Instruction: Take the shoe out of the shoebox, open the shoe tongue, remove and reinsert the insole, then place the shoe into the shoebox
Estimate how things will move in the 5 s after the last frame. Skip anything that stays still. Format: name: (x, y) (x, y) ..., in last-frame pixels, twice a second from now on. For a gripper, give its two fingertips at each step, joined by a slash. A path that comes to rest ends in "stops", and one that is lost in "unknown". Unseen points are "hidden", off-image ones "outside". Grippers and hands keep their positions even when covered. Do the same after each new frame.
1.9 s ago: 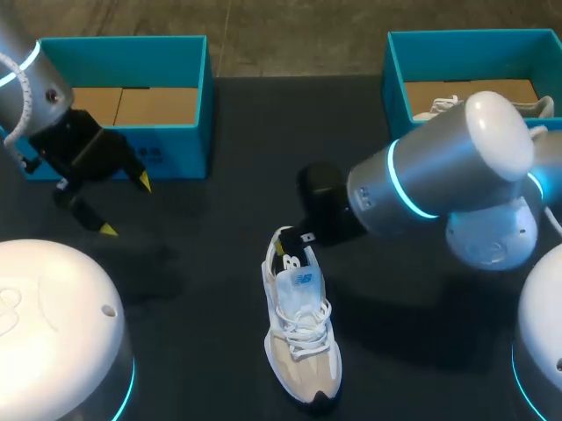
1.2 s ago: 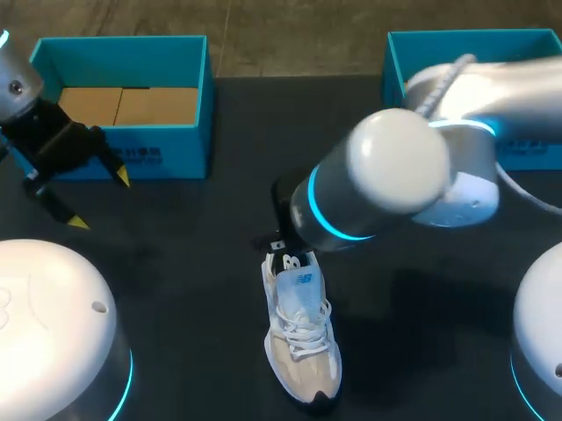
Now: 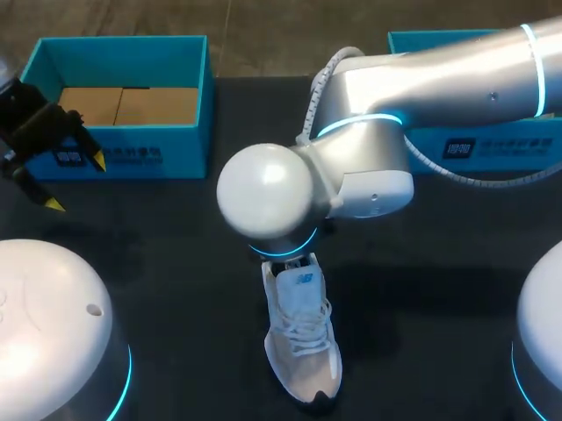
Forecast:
robot's right gripper: (296, 251)/(296, 251) (296, 261)/(296, 261) (302, 257)/(302, 257) (302, 262)/(302, 262) (304, 255)/(304, 255) (306, 259)/(306, 259) (302, 260)/(302, 260) (309, 257)/(309, 257) (301, 264)/(301, 264) (299, 259)/(299, 259) (298, 270)/(298, 270)

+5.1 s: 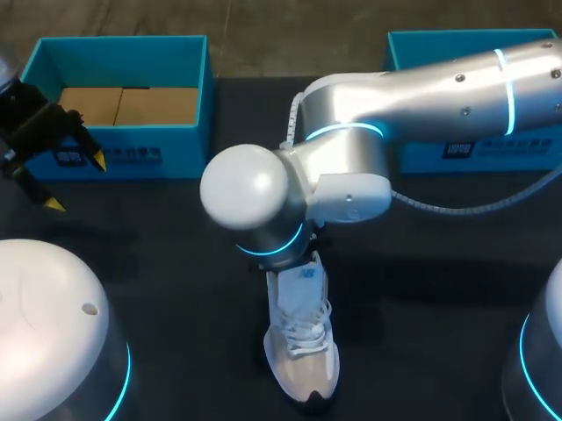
robot's right gripper: (299, 268)/(299, 268) (306, 262)/(306, 262) (302, 270)/(315, 267) (288, 282)/(318, 274) (274, 285)/(322, 273) (272, 283)/(320, 270) (275, 279)/(323, 266) (269, 276)/(317, 261) (275, 270)/(300, 263) (282, 265)/(303, 259) (288, 275)/(309, 270)

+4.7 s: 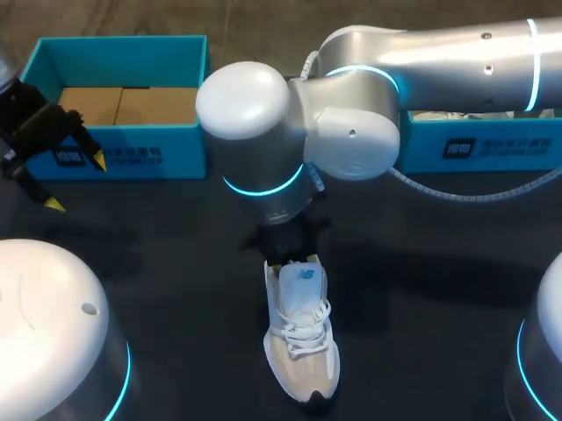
robot's right gripper: (284, 266)/(305, 261) (289, 280)/(310, 276) (281, 288)/(311, 282) (274, 287)/(322, 278) (272, 290)/(322, 281) (271, 284)/(320, 274) (276, 285)/(325, 275) (273, 296)/(323, 288) (270, 301)/(322, 291) (276, 312)/(319, 301) (288, 305)/(309, 300)

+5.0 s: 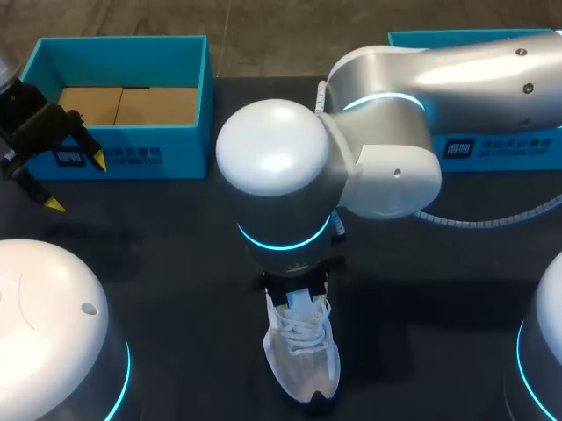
robot's right gripper: (288, 305)/(309, 300) (292, 295)/(309, 291) (288, 297)/(305, 293) (287, 294)/(304, 290) (263, 280)/(293, 267) (274, 268)/(308, 230) (287, 267)/(299, 223) (290, 252)/(290, 207) (288, 253)/(283, 208) (284, 254)/(277, 212) (288, 257)/(280, 216)

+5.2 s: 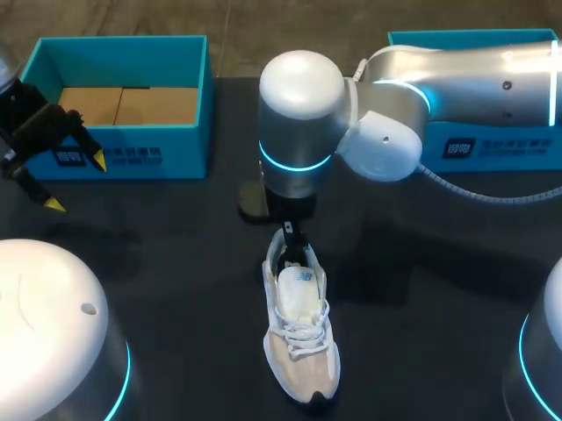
white and beige sneaker: (300, 319) (301, 318) (302, 311) (312, 296) (332, 262) (353, 227) (374, 194) (392, 164) (414, 129) (443, 84) (456, 57)
robot's right gripper: (292, 257)/(284, 217) (291, 255)/(285, 222) (288, 247)/(286, 240) (297, 228)/(296, 221) (311, 200)/(310, 193) (324, 179)/(323, 172) (360, 122)/(359, 115) (368, 115)/(367, 108) (392, 68)/(390, 62) (421, 29)/(419, 23) (435, 8)/(433, 2)

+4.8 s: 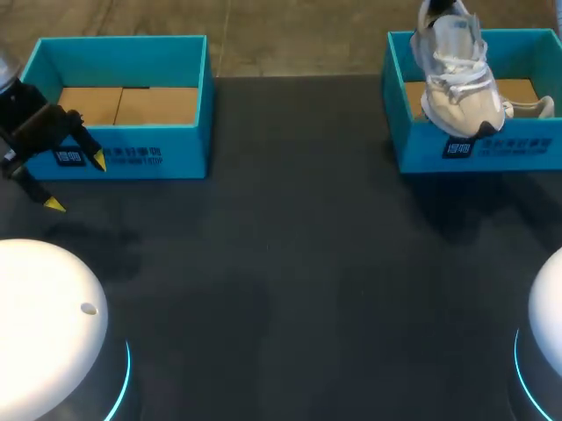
white and beige sneaker: (457, 60) (455, 52) (457, 45) (471, 42) (474, 42) (469, 36) (463, 35) (461, 32) (469, 28) (476, 27) (481, 34)
robot's right gripper: (436, 13)/(435, 7) (434, 6)/(432, 1) (435, 5)/outside outside (474, 10)/(475, 5) (505, 15)/(509, 11) (515, 14)/(521, 11) (518, 15)/(525, 12) (544, 23)/(552, 21) (541, 27)/(549, 26) (548, 27)/(556, 26)

